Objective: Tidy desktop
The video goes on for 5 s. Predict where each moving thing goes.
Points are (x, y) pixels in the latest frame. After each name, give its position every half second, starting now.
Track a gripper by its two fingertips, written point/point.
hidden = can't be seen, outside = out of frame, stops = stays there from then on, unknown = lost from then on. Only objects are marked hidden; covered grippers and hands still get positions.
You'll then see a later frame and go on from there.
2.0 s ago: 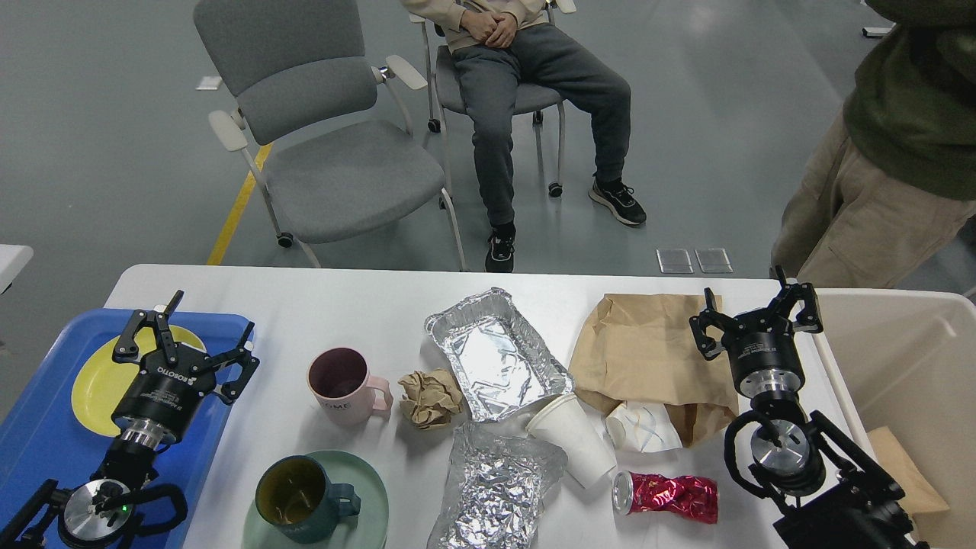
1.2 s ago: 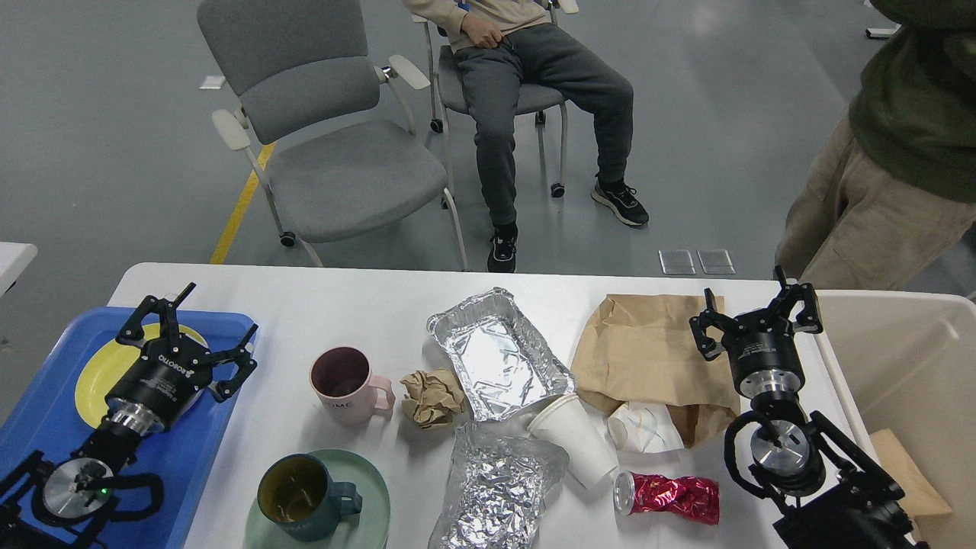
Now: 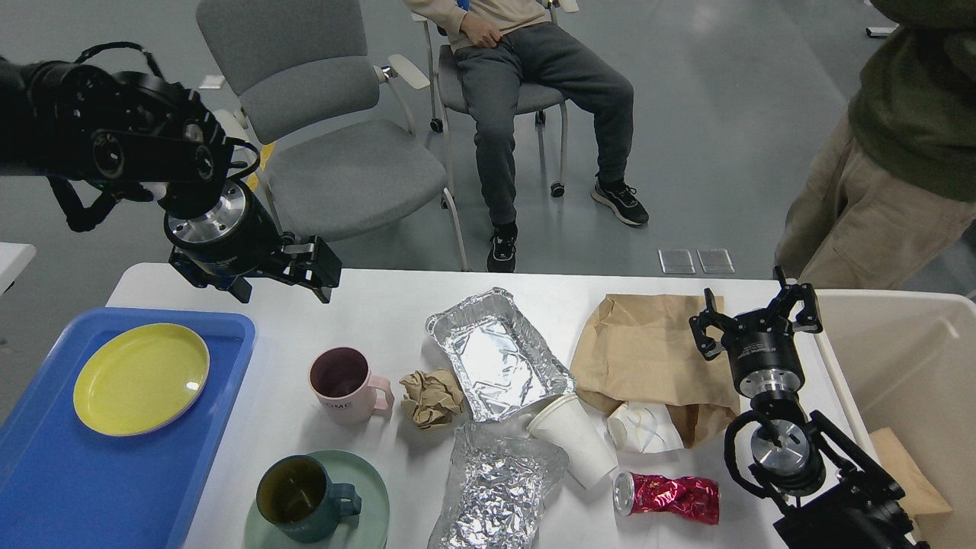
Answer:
pink mug: (348, 387) (348, 387) (348, 387) (348, 387) (348, 387) (348, 387) (343, 390) (328, 374) (308, 352) (287, 335) (230, 339)
robot's left gripper: (318, 288)/(247, 288) (324, 324)/(235, 314) (309, 363)/(219, 363) (312, 371)/(241, 375) (326, 371)/(267, 382) (330, 377)/(285, 386) (313, 390)/(311, 391) (304, 392)/(304, 392) (285, 376)/(285, 376) (250, 337)/(250, 337) (218, 333)/(218, 333)

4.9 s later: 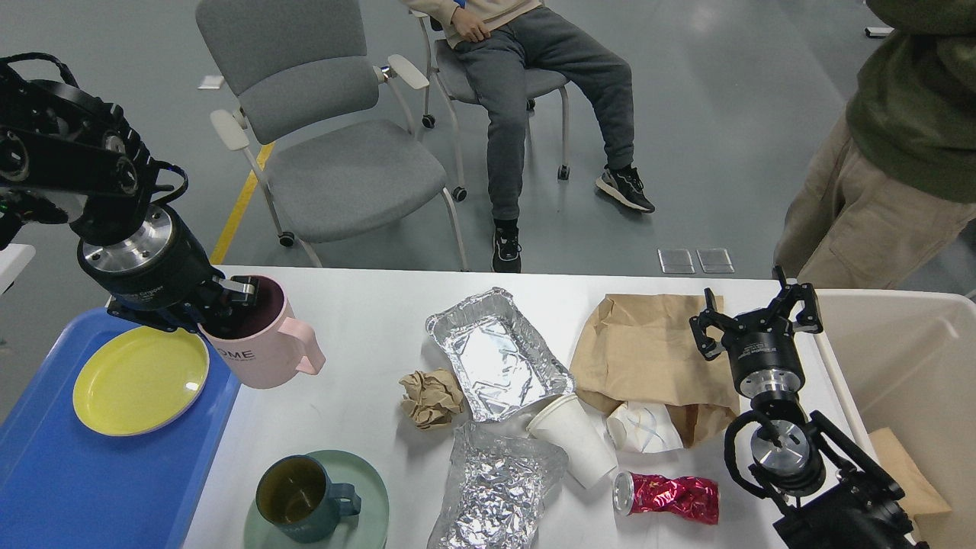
pink mug: (259, 334) (119, 359) (34, 419) (31, 458) (43, 462) stops
robot's left gripper: (222, 334)/(222, 334) (75, 340)/(75, 340) outside outside (28, 468)/outside outside (76, 318)/outside (290, 315)/(206, 316) (274, 362)/(189, 367) (253, 430)/(181, 437) (279, 481)/(217, 482)

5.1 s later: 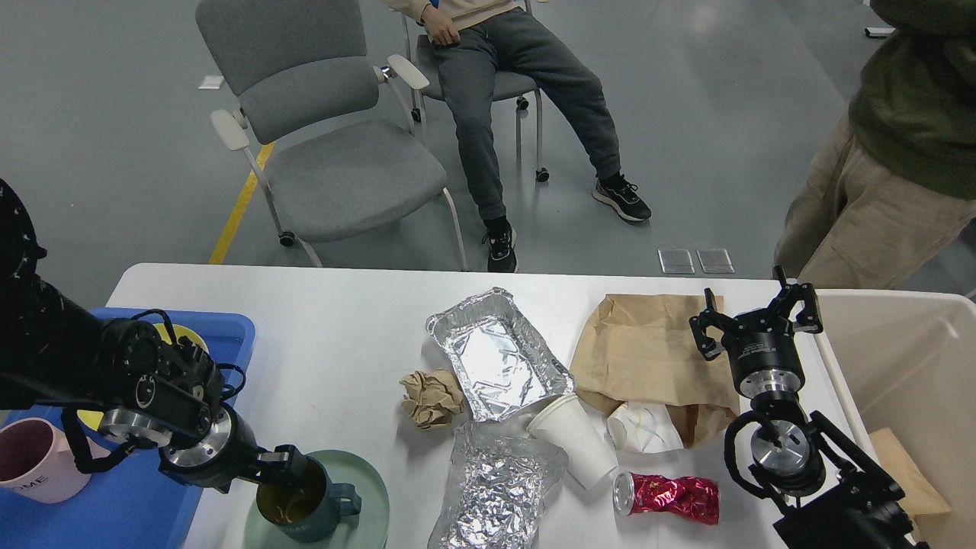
dark teal mug: (303, 499) (298, 501) (272, 467) (240, 402) (207, 349) (169, 358) (128, 409) (124, 464) (127, 487) (120, 493) (120, 493)
robot's left gripper: (285, 479)/(227, 479) (269, 500)/(258, 499) (253, 502)/(253, 502) (215, 437)/(215, 437) (167, 343)/(167, 343) (131, 352)/(131, 352) (82, 413)/(82, 413) (80, 476)/(79, 476) (94, 492)/(64, 502) (111, 480)/(39, 504) (87, 438)/(9, 462)

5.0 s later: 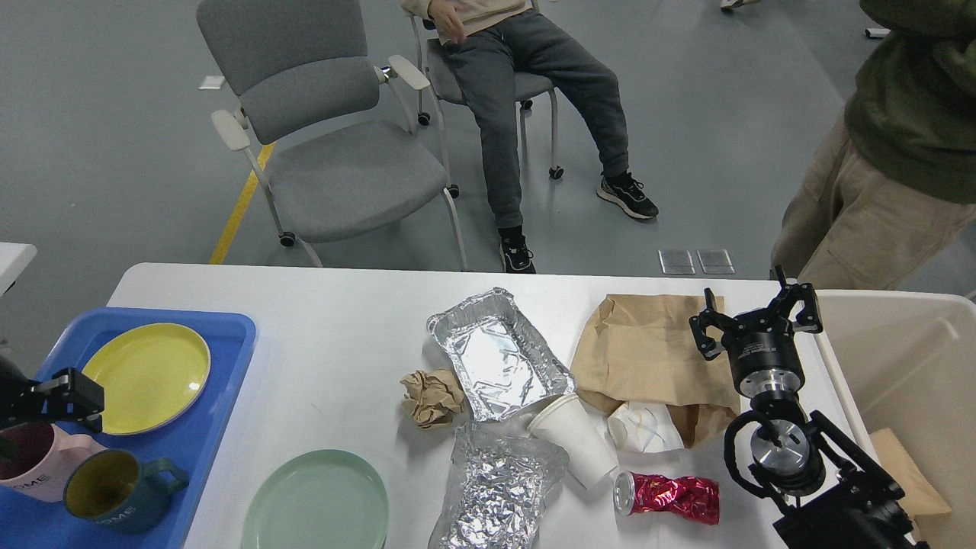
robot's left gripper: (88, 440)/(9, 464) (177, 356)/(99, 368) (317, 331)/(238, 333) (326, 355)/(245, 359) (308, 439)/(239, 441) (292, 491)/(229, 496) (263, 487)/(199, 508) (244, 496)/(182, 522) (257, 522)/(210, 539) (257, 529)/(219, 540) (252, 539)/(230, 545)

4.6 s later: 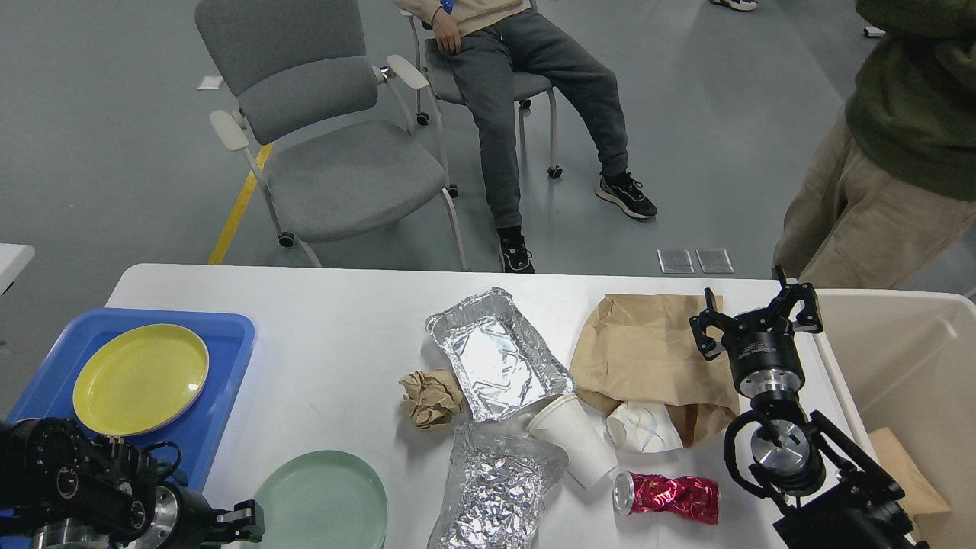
pale green plate: (316, 509) (317, 509) (319, 508) (317, 504) (293, 439) (270, 375) (175, 319) (122, 352) (133, 365) (142, 377) (140, 378)
robot's left gripper: (254, 532)/(222, 541) (252, 541)/(233, 546) (252, 536)/(248, 538) (253, 534)/(253, 534) (206, 460)/(206, 460) (186, 386)/(186, 386) (84, 336)/(84, 336) (40, 381)/(40, 381) (65, 393)/(56, 398) (92, 365)/(30, 404) (118, 200)/(95, 257)

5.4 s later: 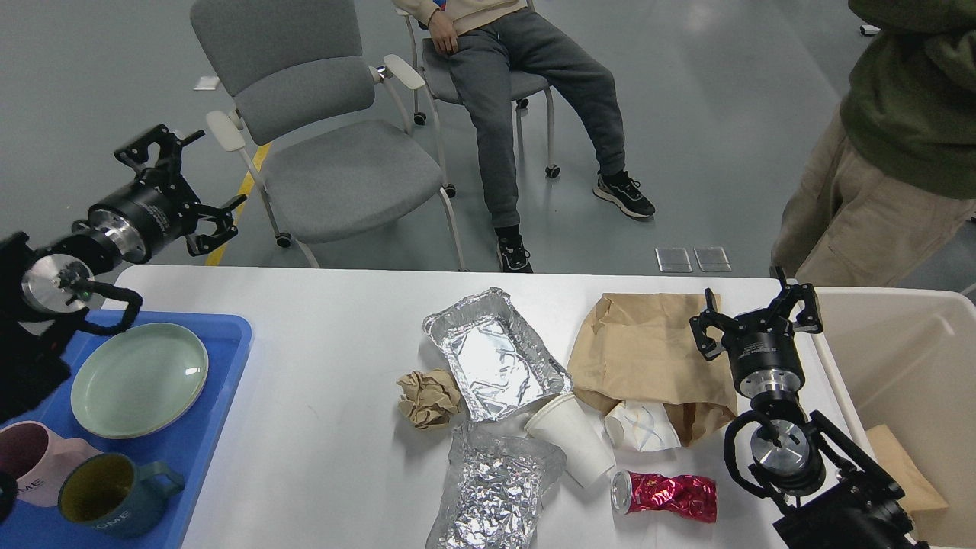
robot's left gripper: (202, 133)/(233, 194) (218, 219)/(274, 256) (216, 252)/(277, 282) (207, 262)/(269, 290) (191, 254)/(256, 280) (162, 222)/(233, 244) (203, 251)/(268, 275) stops

